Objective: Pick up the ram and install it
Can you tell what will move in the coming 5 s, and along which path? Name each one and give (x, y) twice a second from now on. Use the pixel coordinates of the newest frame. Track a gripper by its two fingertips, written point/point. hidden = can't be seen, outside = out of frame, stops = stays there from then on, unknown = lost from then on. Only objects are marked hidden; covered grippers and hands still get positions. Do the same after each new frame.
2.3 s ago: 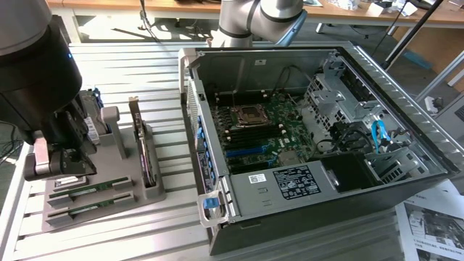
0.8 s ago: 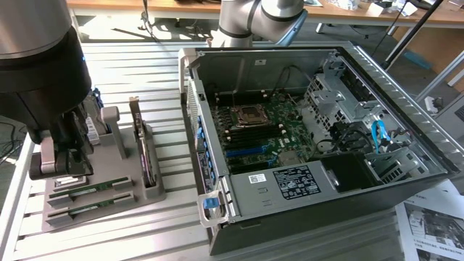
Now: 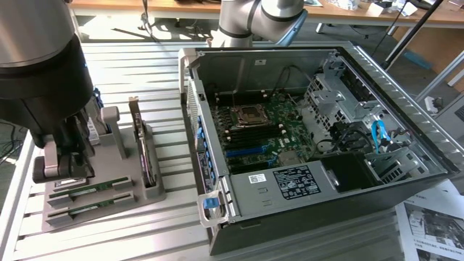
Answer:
gripper: (83, 156)/(83, 174) (86, 160)/(85, 177) (88, 163)/(87, 180) (90, 166)/(89, 183) (91, 169)/(91, 186) (93, 172)/(93, 189) (93, 174)/(93, 191) (92, 176)/(91, 193) (92, 178)/(92, 195) (93, 180)/(93, 197) (94, 182)/(94, 198)

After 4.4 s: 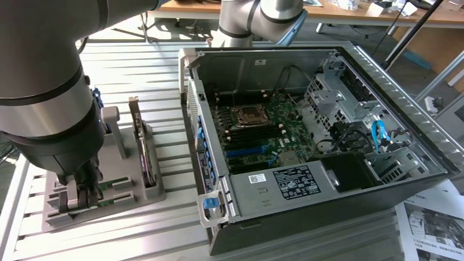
gripper: (93, 180)/(93, 196) (94, 182)/(94, 198) (95, 184)/(95, 200) (96, 185)/(96, 201) (97, 187)/(97, 203) (98, 189)/(98, 205) (99, 191)/(100, 207) (100, 193)/(101, 208) (102, 195)/(102, 210) (105, 199)/(105, 213) (101, 200)/(101, 215)

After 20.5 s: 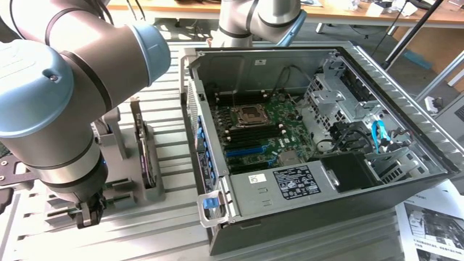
green RAM stick: (90, 206) (89, 205) (89, 205) (88, 204) (88, 203) (87, 202) (86, 200) (85, 199) (84, 198) (83, 196) (81, 194)
gripper: (98, 203)/(98, 205) (98, 203)/(98, 205) (98, 203)/(98, 205) (97, 201)/(97, 203) (96, 201)/(96, 203) (96, 200)/(96, 202) (95, 199)/(95, 201) (94, 198)/(94, 200) (93, 197)/(94, 199) (92, 196)/(93, 198) (91, 193)/(91, 196)

